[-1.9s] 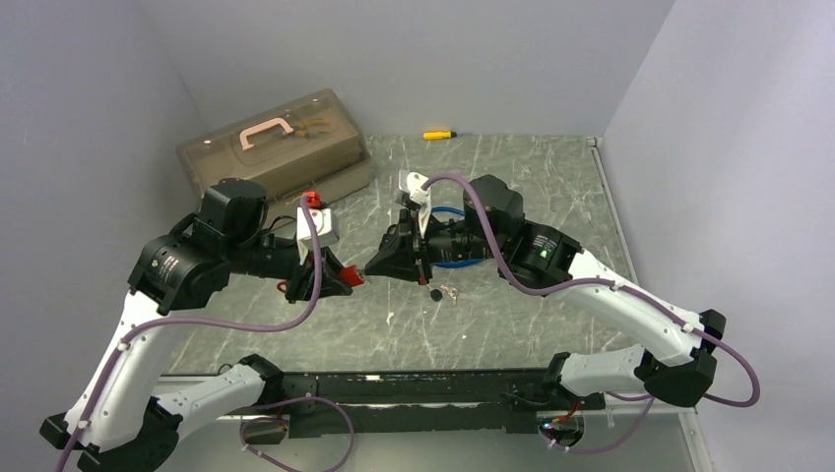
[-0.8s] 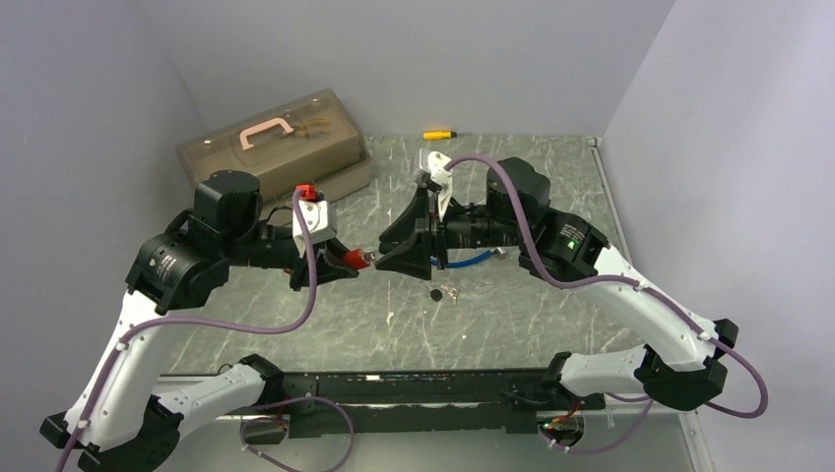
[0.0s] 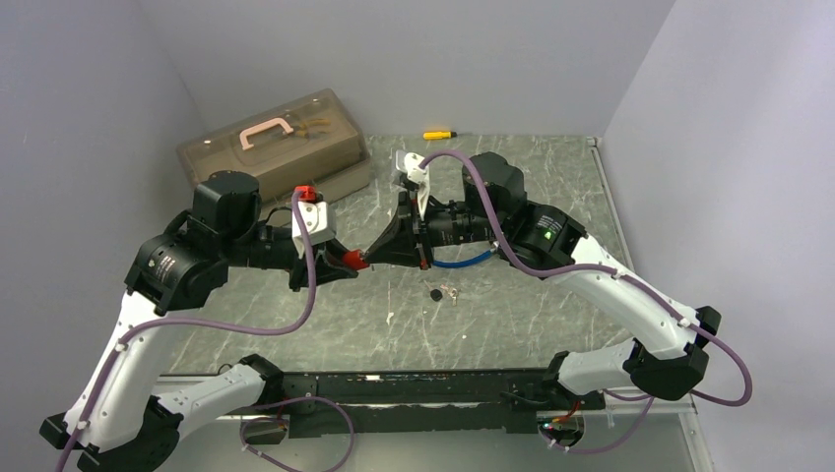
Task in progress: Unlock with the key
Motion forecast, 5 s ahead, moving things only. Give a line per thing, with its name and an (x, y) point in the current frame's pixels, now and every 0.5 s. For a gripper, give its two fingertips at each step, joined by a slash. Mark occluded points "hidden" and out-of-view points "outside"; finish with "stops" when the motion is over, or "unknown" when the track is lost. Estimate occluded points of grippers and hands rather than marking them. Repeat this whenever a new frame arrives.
red cable lock: (334, 263) (326, 257) (324, 238) (319, 221) (318, 217) (331, 238) (346, 259) (347, 257) (345, 241) (329, 215) (320, 206)
small key of the red lock: (370, 261) (364, 261) hidden hidden (368, 219) (370, 228) hidden hidden hidden hidden hidden
robot's left gripper: (357, 264)/(358, 273) (349, 256)/(350, 265) (343, 229)/(344, 237) (342, 215)/(343, 223) (346, 209)/(348, 217) (369, 245)/(369, 254) (373, 266)/(372, 274) (370, 264)/(370, 273) (306, 187)/(326, 245) (336, 238)/(339, 256) (323, 223)/(328, 237)
robot's right gripper: (366, 255)/(366, 254) (359, 252)/(360, 251) (358, 233)/(358, 232) (355, 227)/(355, 228) (386, 210)/(392, 213) (386, 249)/(391, 215) (371, 266)/(375, 237) (368, 261)/(369, 254) (374, 242)/(376, 236) (357, 215)/(359, 211) (348, 212)/(350, 208)

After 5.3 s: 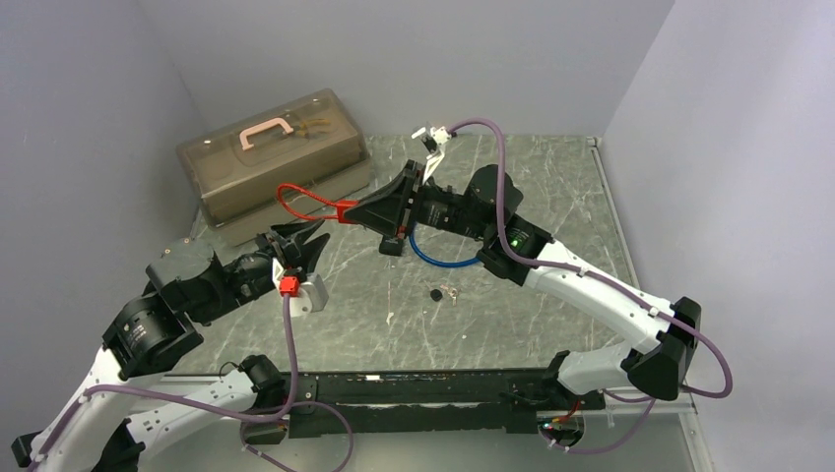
red cable lock: (317, 205) (311, 215) (315, 219) (326, 225) (330, 226) (321, 214) (353, 220) (343, 225) (334, 229) (330, 233) (331, 236)
robot's left gripper: (325, 220)/(330, 233) (321, 213)/(326, 225) (324, 221)/(324, 221) (333, 233)/(333, 233) (337, 234)/(337, 234) (323, 219)/(326, 227) (326, 230)/(333, 284) (361, 224)/(357, 266) (351, 219)/(348, 248) (354, 227)/(347, 255) (350, 237)/(348, 243)
robot's right gripper: (344, 212)/(346, 209) (338, 222)/(340, 218) (335, 225)/(337, 221) (359, 240)/(361, 235) (359, 240)/(361, 236) (353, 236)/(356, 232) (376, 237)/(380, 234) (361, 243)/(364, 239) (362, 246)/(365, 242) (358, 250)/(361, 246) (360, 254)/(363, 250)

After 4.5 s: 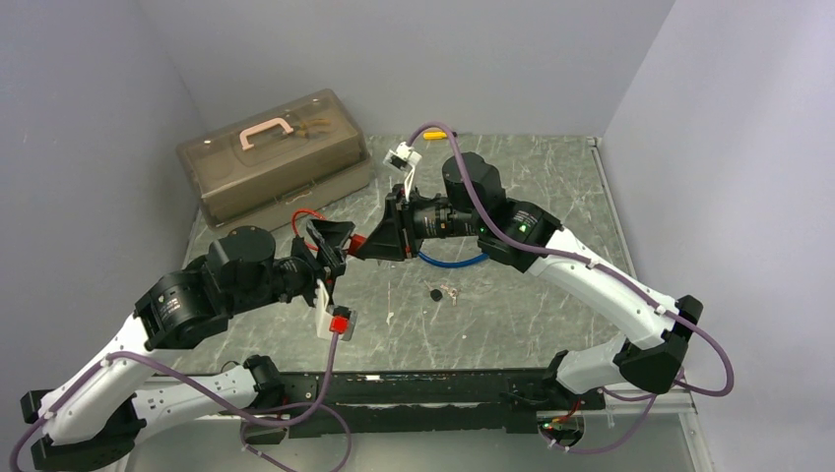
red cable lock: (330, 233) (331, 236) (337, 233) (343, 227) (346, 224) (333, 228) (333, 227) (334, 231) (329, 229) (324, 236) (331, 255)
robot's left gripper: (354, 227)/(347, 254) (350, 238)/(348, 244) (357, 245)/(356, 251) (332, 230)/(332, 268) (347, 255)/(346, 274) (341, 235)/(342, 246) (340, 242)/(340, 242) (339, 247)/(339, 247) (338, 244)/(338, 244) (336, 247)/(336, 247) (334, 271)/(334, 271)
robot's right gripper: (358, 250)/(361, 247) (360, 254)/(363, 250) (375, 254)/(376, 249) (389, 246)/(391, 243) (376, 233)/(378, 230) (365, 242)/(366, 239) (359, 250)/(361, 244) (355, 251)/(358, 242) (347, 260)/(348, 257) (339, 273)/(341, 269) (341, 303)/(343, 298)

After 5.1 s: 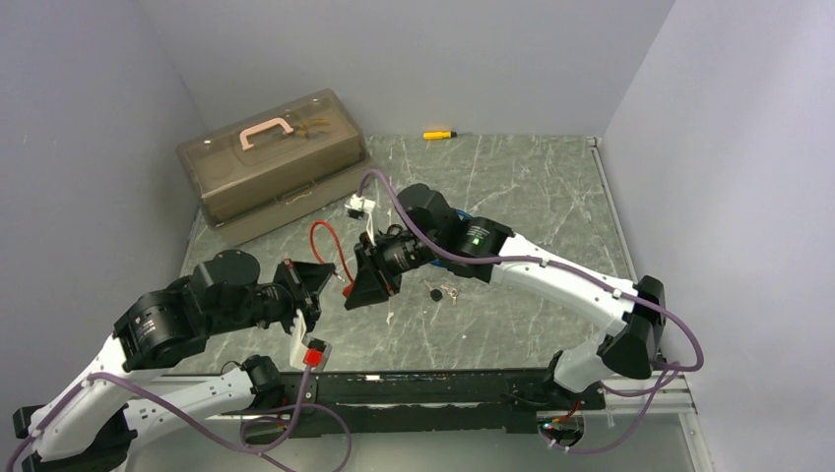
red cable lock: (333, 258) (365, 263) (348, 243) (324, 288) (336, 293) stops
small key of the red lock: hidden hidden hidden (351, 323) hidden hidden (380, 326) stops
bunch of silver keys: (450, 292) (450, 292) (450, 292) (450, 292) (450, 292) (450, 292) (450, 292) (450, 292) (451, 292) (452, 290) (437, 278)
robot's left gripper: (334, 269)/(334, 269) (324, 229)/(324, 266) (304, 188)/(323, 244) (300, 179)/(329, 228) (321, 181)/(347, 229) (332, 196)/(355, 236) (331, 218)/(351, 251) (335, 231)/(353, 263) (334, 228)/(353, 261) (340, 236)/(357, 268) (370, 236)/(380, 268)
robot's right gripper: (347, 306)/(349, 301) (387, 305)/(390, 300) (367, 280)/(371, 277) (334, 330)/(336, 327) (360, 336)/(370, 332) (368, 300)/(392, 288) (438, 286)/(454, 284) (450, 291)/(467, 289) (453, 289)/(458, 289) (452, 280)/(453, 280) (428, 258)/(428, 258)

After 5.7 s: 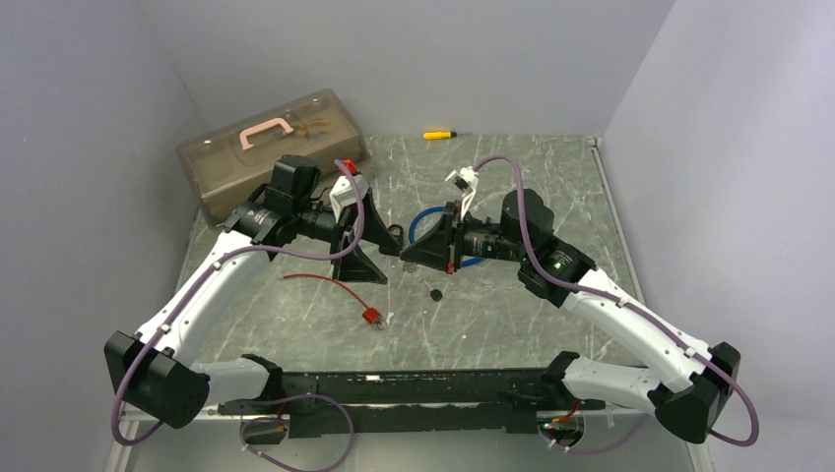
bunch of silver keys: (410, 267) (392, 255) (379, 233) (366, 209) (353, 196) (339, 198) (334, 197) (333, 198) (330, 202) (326, 217) hidden
robot's left gripper: (397, 248)/(387, 280) (397, 252)/(387, 288) (367, 203)/(371, 249) (340, 194)/(361, 247) (340, 188)/(359, 226) (338, 188)/(351, 210) (334, 182)/(347, 201) (340, 188)/(350, 204) (341, 196)/(342, 197) (335, 199)/(335, 199) (346, 235)/(346, 235)
robot's right gripper: (401, 254)/(401, 254) (383, 247)/(383, 247) (381, 211)/(381, 211) (370, 178)/(370, 178) (348, 177)/(348, 177) (335, 180)/(335, 180) (333, 177)/(333, 177) (331, 179)/(331, 179) (329, 182)/(328, 182) (345, 191)/(341, 190) (366, 190)/(371, 180)

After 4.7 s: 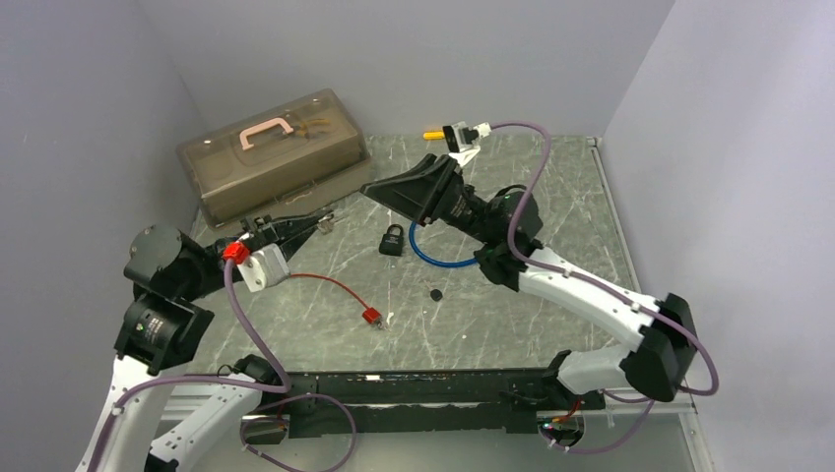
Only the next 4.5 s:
robot's left gripper: (334, 213)/(334, 213) (351, 270)/(351, 270) (336, 284)/(336, 284) (344, 285)/(344, 285) (342, 287)/(342, 287) (343, 285)/(343, 285) (342, 284)/(342, 284) stops
robot's right gripper: (364, 188)/(360, 187) (379, 216)/(389, 198) (380, 269)/(387, 247) (353, 284)/(358, 264) (345, 280)/(347, 270) (346, 275)/(347, 274) (350, 275)/(350, 274) stops

